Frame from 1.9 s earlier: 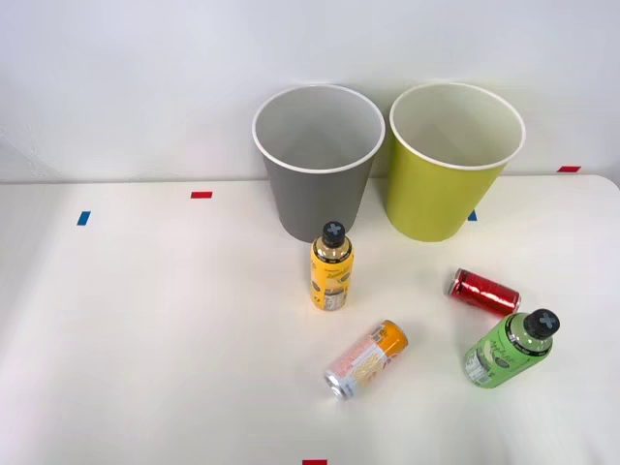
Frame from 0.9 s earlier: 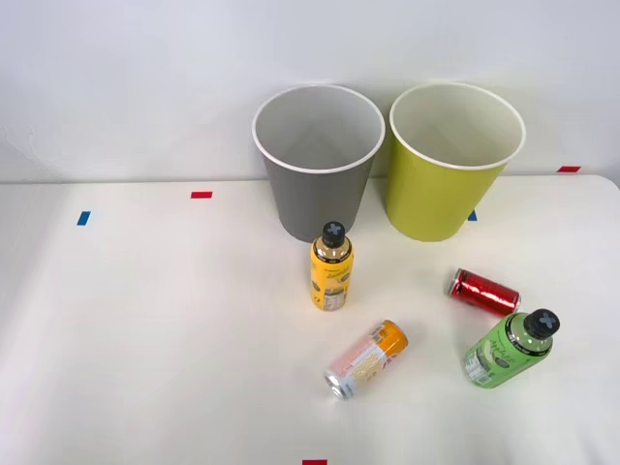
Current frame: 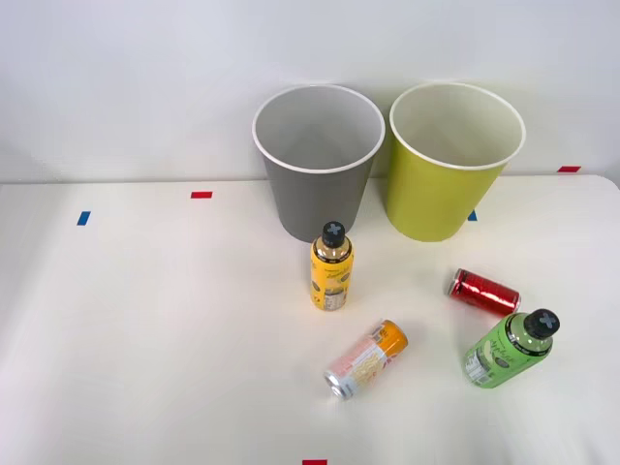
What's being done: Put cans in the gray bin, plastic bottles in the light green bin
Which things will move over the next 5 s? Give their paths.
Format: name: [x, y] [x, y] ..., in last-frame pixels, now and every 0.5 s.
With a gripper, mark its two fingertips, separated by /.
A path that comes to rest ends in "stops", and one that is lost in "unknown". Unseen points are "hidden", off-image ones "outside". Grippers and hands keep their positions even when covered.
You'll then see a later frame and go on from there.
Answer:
green plastic bottle with black cap: [510, 350] [510, 350] [510, 350] [510, 350] [510, 350] [510, 350] [510, 350] [510, 350] [511, 349] [515, 352] [527, 347]
robot's right gripper: outside outside [511, 458]/[600, 450] [495, 406]/[575, 401] [469, 347]/[542, 340] [468, 324]/[539, 318] [467, 316]/[537, 309] [476, 319]/[538, 313] [503, 319]/[517, 318] [507, 322]/[521, 321] [520, 314]/[536, 313]

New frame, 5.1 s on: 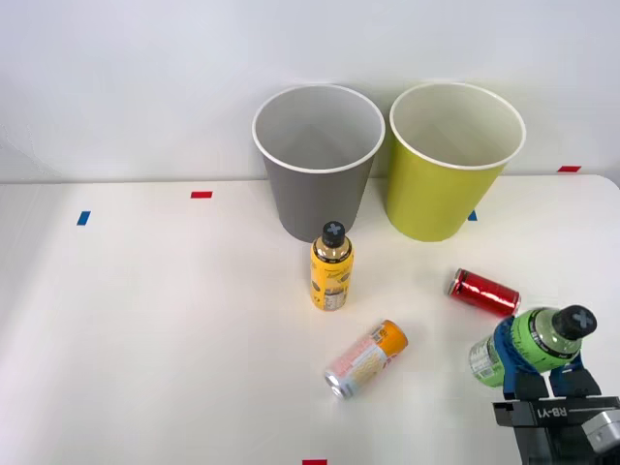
green plastic bottle with black cap: [529, 346] [532, 250] [539, 110] [539, 58] [515, 54] [485, 62] [479, 56] [424, 152] [423, 167] [422, 170] [418, 171]
robot's right gripper: [520, 306]/[536, 305] [535, 197]/[548, 198] [564, 50]/[575, 54] outside [518, 0]/[533, 2] [477, 31]/[491, 31] [461, 21]/[507, 24] [458, 15]/[520, 21] [462, 12]/[523, 20] outside/[552, 5] [539, 62]/[612, 69]

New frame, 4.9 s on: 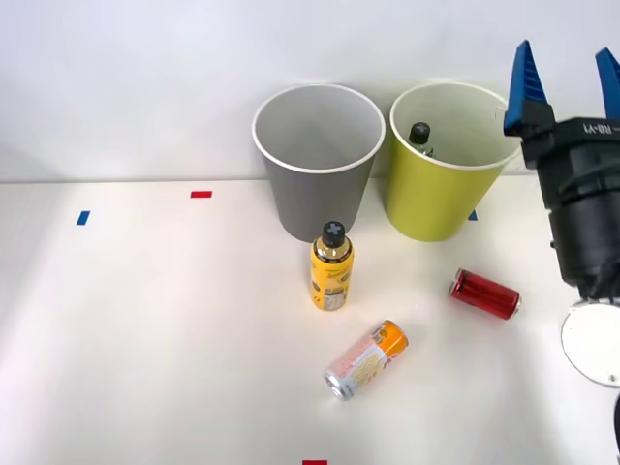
robot's right gripper: [531, 49]/[603, 57] [578, 141]/outside [590, 202]/outside [608, 255]/outside [616, 290]/outside [592, 365]/outside [591, 446]/outside outside outside outside outside

